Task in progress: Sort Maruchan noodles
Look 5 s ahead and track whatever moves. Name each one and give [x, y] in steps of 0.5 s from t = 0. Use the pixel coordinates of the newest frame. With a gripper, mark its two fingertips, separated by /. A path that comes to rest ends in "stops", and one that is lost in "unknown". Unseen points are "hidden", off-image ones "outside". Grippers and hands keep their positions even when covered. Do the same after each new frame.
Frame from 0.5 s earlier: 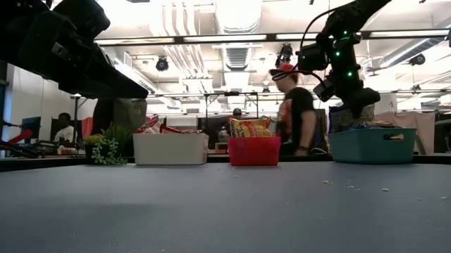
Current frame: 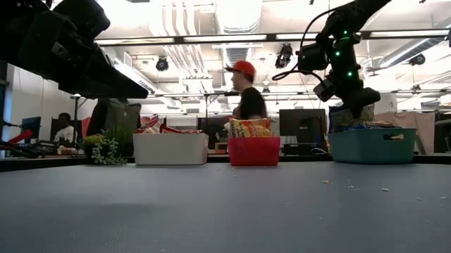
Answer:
robot's left gripper: [146, 94]/[146, 94] [146, 94]/[146, 94] [146, 94]/[146, 94] [154, 77]/[154, 77] [139, 43]/[139, 43] [116, 47]/[116, 47] [107, 57]/[107, 57] [101, 59]/[101, 59] [102, 63]/[102, 63] [103, 67]/[103, 67] [103, 67]/[103, 67]
robot's right gripper: [356, 117]/[352, 114] [357, 117]/[352, 113] [364, 110]/[359, 106] [344, 96]/[346, 94] [301, 56]/[300, 59] [316, 57]/[314, 59] [332, 52]/[331, 53] [348, 48]/[346, 49] [348, 79]/[346, 80] stops

